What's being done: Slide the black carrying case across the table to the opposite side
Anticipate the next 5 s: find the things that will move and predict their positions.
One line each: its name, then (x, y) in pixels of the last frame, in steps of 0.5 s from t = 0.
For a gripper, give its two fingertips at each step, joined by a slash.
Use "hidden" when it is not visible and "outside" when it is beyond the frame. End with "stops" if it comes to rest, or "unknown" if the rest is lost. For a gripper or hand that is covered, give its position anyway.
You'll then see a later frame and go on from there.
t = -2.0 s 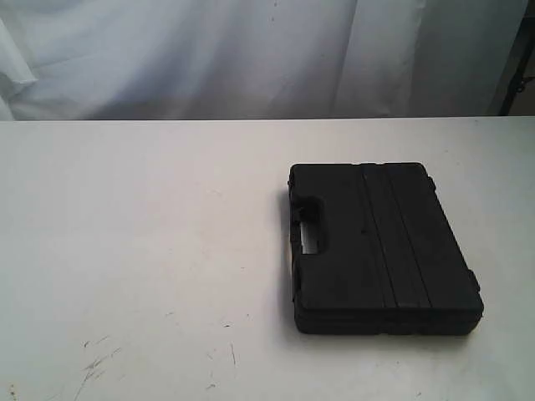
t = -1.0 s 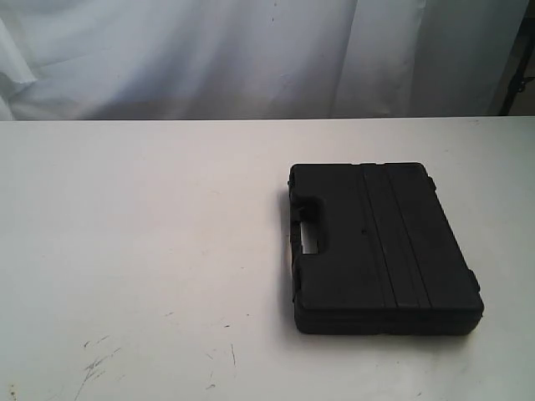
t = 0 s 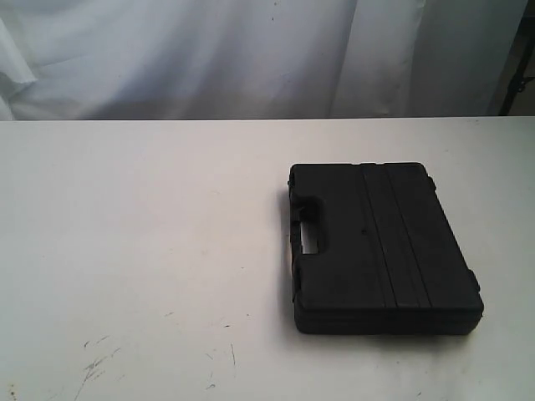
black carrying case: (378, 247) (378, 247) (378, 247) (378, 247) (378, 247) (378, 247) (378, 247) (378, 247) (377, 247) (376, 247) (339, 249)
robot's right gripper: outside (508, 258)/(508, 258) (446, 161)/(446, 161) (323, 180)/(323, 180) (290, 195)/(290, 195) (298, 226)/(300, 226) (281, 226)/(309, 229) (280, 234)/(308, 236) (283, 242)/(309, 244) (287, 245)/(298, 246) (251, 246)/(262, 247)

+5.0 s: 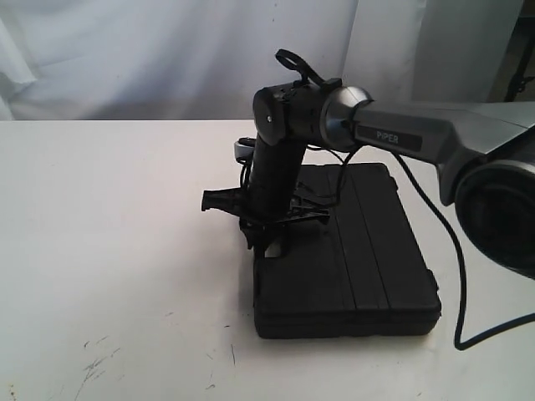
black carrying case: (339, 249) (300, 252) (270, 254) (256, 252) (251, 252) (250, 253) stops
robot's right gripper: (251, 246)/(262, 247) (217, 245)/(229, 247) (187, 240)/(198, 243) (172, 230)/(183, 234) (169, 236)/(180, 239) (167, 239)/(180, 243) (161, 212)/(184, 218) (195, 199)/(198, 199) (195, 124)/(195, 124) (208, 111)/(208, 111) (262, 110)/(262, 110)

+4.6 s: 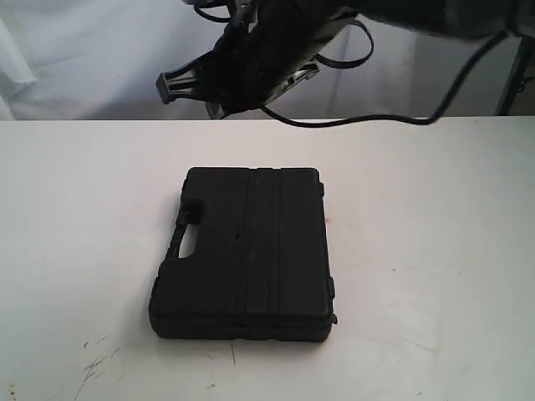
robot's right gripper: (215, 113)/(215, 113) (275, 106)/(275, 106) (332, 74)/(332, 74) (491, 99)/(491, 99) outside outside outside outside stops

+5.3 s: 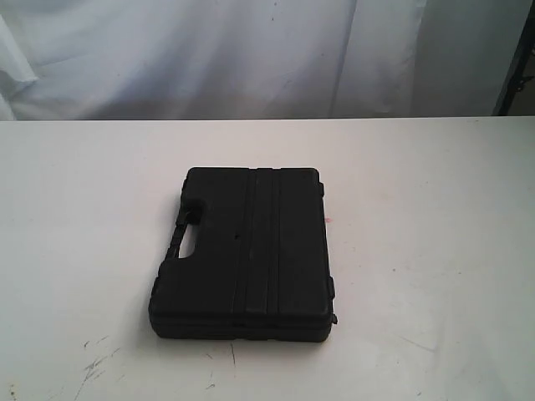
robot's left gripper: outside outside outside outside outside (111, 199)/(111, 199) (151, 206)/(154, 206) (152, 223)/(176, 221) (170, 239)/(192, 238) (173, 251)/(194, 250) (181, 251)/(191, 251)

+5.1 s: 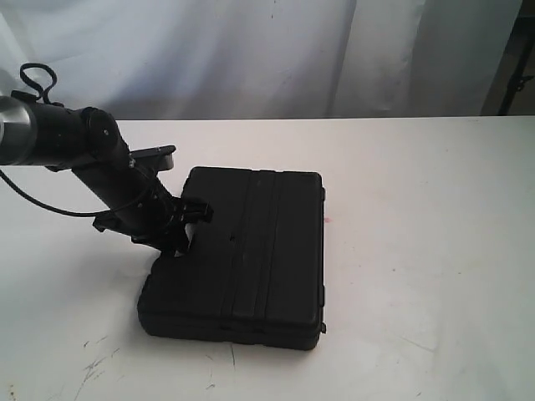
black carrying case: (240, 256) (199, 267) (124, 259) (110, 259) stops
robot's left gripper: (177, 253)/(188, 252) (135, 258)/(145, 259) (60, 257)/(70, 257) (47, 255)/(57, 256) (44, 255)/(56, 256) (15, 226)/(50, 228) (39, 153)/(39, 153) outside outside outside outside

